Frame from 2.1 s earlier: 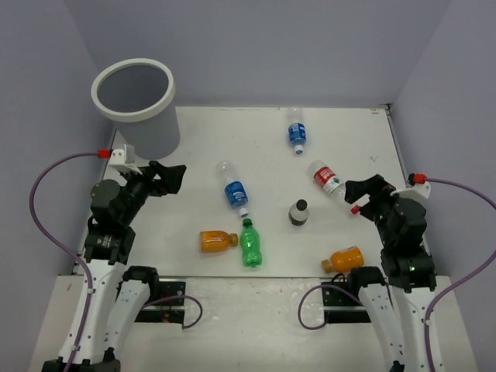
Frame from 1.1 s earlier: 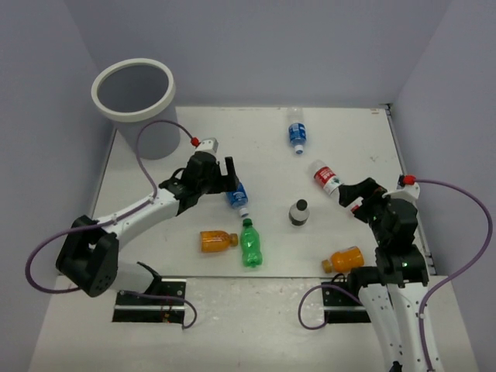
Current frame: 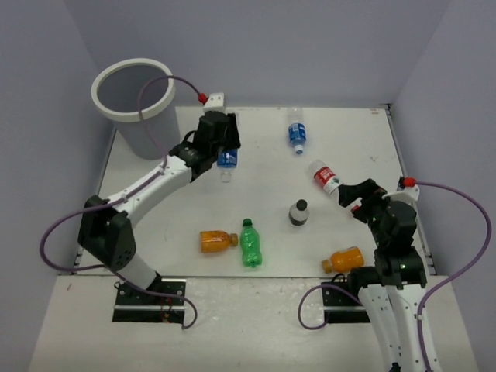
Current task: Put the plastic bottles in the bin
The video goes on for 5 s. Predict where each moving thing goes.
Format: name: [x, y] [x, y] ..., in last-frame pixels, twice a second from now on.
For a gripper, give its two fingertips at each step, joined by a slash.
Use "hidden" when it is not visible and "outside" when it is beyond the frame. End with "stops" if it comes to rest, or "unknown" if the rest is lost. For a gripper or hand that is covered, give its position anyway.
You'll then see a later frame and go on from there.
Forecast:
clear bottle with blue label: [227, 145] [131, 49] hidden hidden hidden hidden hidden hidden hidden hidden hidden
robot's left gripper: [222, 135]/[237, 134] [109, 36]/[128, 26] [113, 33]/[129, 26] [107, 37]/[137, 28] [170, 53]/[204, 52] [214, 176]/[238, 173] [206, 237]/[234, 234] [197, 252]/[223, 239] [204, 254]/[224, 232] [204, 253]/[220, 231] [210, 248]/[221, 233]
robot's right gripper: [341, 185]/[362, 198] [336, 187]/[358, 197] [335, 186]/[357, 195] [334, 186]/[356, 195] [333, 187]/[355, 196] [332, 190]/[354, 199] [332, 193]/[354, 204] stops

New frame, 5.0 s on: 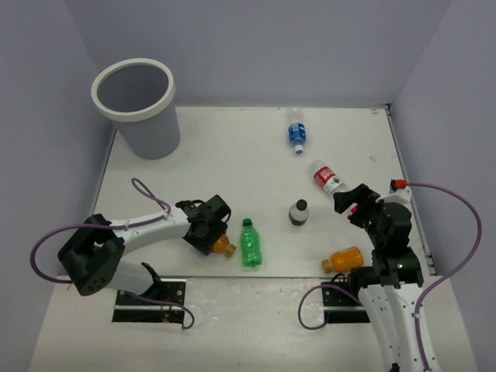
orange bottle: [215, 240] [218, 148] hidden hidden hidden hidden hidden hidden hidden hidden hidden
green bottle: [250, 244] [250, 244] [250, 244] [250, 244] [250, 244] [250, 244] [250, 244] [250, 243] [246, 228] [211, 136] hidden
robot's left gripper: [211, 248]/[222, 234] [215, 170]/[233, 162] [167, 45]/[191, 49] [105, 62]/[126, 61] [120, 62]/[149, 58] [207, 119]/[237, 123] [237, 222]/[263, 231] [240, 244]/[265, 251] [241, 238]/[256, 241] [212, 137]/[230, 136] [119, 72]/[133, 62]
robot's right gripper: [336, 193]/[357, 205] [336, 195]/[358, 207] [338, 195]/[360, 207] [341, 195]/[363, 208] [343, 189]/[365, 202] [335, 189]/[357, 200] [336, 193]/[358, 204] [332, 196]/[354, 207] [332, 197]/[354, 209] [333, 184]/[356, 194] [331, 184]/[354, 195]

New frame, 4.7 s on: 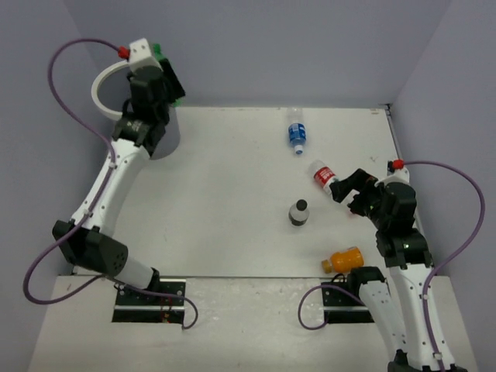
clear bottle with black cap: [298, 213] [298, 213] [298, 213] [298, 213] [298, 213] [297, 213] [291, 207] [269, 218] [267, 217] [251, 181] [205, 109]
robot's left gripper: [157, 85]/[175, 79] [115, 90]/[138, 75] [123, 68]/[150, 54] [171, 150]/[197, 147] [180, 174]/[203, 171] [180, 174]/[203, 172] [207, 178]/[226, 187] [263, 205]/[269, 232] [273, 215]/[274, 231] [267, 198]/[273, 215] [204, 104]/[222, 105]
robot's right gripper: [332, 184]/[355, 194] [331, 184]/[354, 195] [328, 188]/[352, 197] [297, 199]/[323, 201] [290, 202]/[315, 202] [296, 202]/[306, 202] [292, 196]/[301, 196] [274, 207]/[281, 205] [271, 211]/[277, 207] [279, 196]/[303, 192] [309, 179]/[336, 185]

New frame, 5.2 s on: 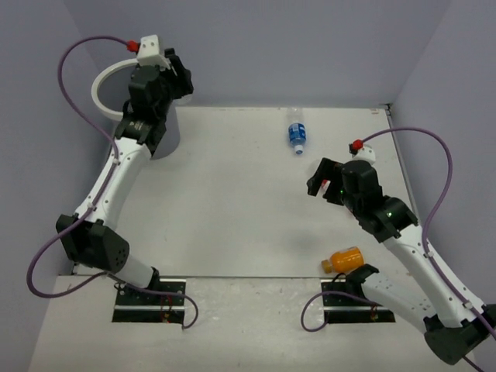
clear bottle with black cap: [178, 80] [153, 95] hidden hidden [141, 105] stops
clear bottle with red label: [332, 185] [332, 185] [332, 185] [332, 185] [332, 186] [328, 182] [307, 170] [279, 182] [259, 191] [241, 146] [158, 73]
robot's left gripper: [170, 75]/[189, 72] [116, 78]/[138, 68] [121, 76]/[148, 66] [178, 132]/[204, 130] [182, 160]/[205, 159] [183, 159]/[205, 158] [208, 164]/[225, 169] [243, 174]/[256, 185] [253, 169]/[260, 174] [240, 140]/[253, 144] [126, 66]/[145, 59]
robot's right gripper: [309, 181]/[337, 188] [309, 182]/[337, 189] [313, 180]/[341, 188] [323, 181]/[350, 188] [322, 191]/[348, 190] [326, 191]/[336, 191] [299, 180]/[308, 176] [262, 201]/[266, 195] [256, 204]/[259, 198] [263, 194]/[280, 183] [294, 179]/[321, 180]

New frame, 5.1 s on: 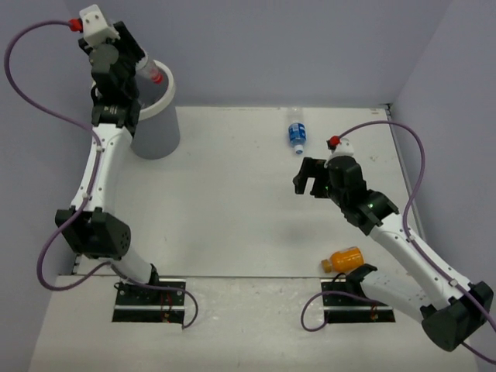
clear bottle with red label: [132, 53] [138, 104] [150, 105] [150, 105] [150, 105] [150, 105] [150, 105] [150, 105] [150, 105] [150, 105] hidden
clear bottle with blue label: [296, 129] [296, 129] [296, 129] [296, 129] [296, 130] [294, 132] [287, 140] [252, 163] [235, 168] [223, 169] [167, 92]
robot's left gripper: [107, 41]/[127, 33] [85, 52]/[114, 38] [108, 45]/[140, 37] [187, 135]/[212, 137] [173, 143]/[199, 144] [175, 147]/[201, 147] [181, 149]/[205, 150] [216, 169]/[233, 172] [224, 170]/[239, 174] [226, 171]/[234, 173] [173, 89]/[186, 85]
robot's right gripper: [295, 179]/[322, 181] [295, 179]/[322, 181] [298, 161]/[325, 166] [286, 136]/[311, 142] [288, 130]/[310, 137] [287, 142]/[299, 145] [286, 152]/[298, 155] [256, 186]/[266, 182] [235, 203]/[243, 195] [231, 210]/[245, 197] [274, 183]/[298, 182]

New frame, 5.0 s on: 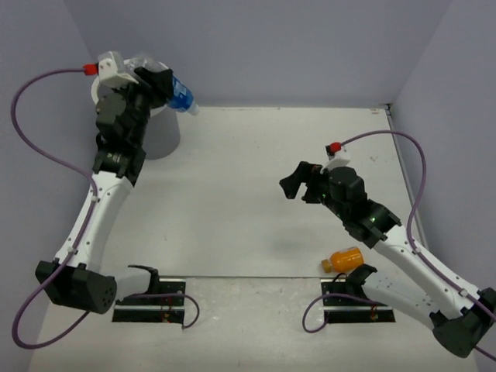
clear bottle with blue label: [161, 84] [122, 46] hidden [125, 110] stops
orange bottle: [344, 260] [344, 260] [344, 260] [344, 260] [344, 260] [343, 259] [340, 253] [339, 251] [339, 243] [288, 207] [267, 205]
robot's left gripper: [155, 73]/[169, 69] [95, 44]/[111, 36] [98, 52]/[126, 40] [176, 80]/[202, 86] [176, 110]/[200, 113] [177, 109]/[201, 111] [174, 107]/[199, 109] [165, 102]/[192, 104] [167, 103]/[193, 105] [213, 129]/[231, 136] [261, 180]/[268, 195]
robot's right gripper: [281, 181]/[306, 182] [315, 201]/[339, 214] [334, 226]/[358, 246] [330, 239]/[354, 260] [330, 248]/[355, 265] [326, 252]/[352, 267] [322, 250]/[345, 264] [327, 253]/[343, 262] [326, 244]/[344, 250] [279, 215]/[295, 211] [258, 218]/[267, 206]

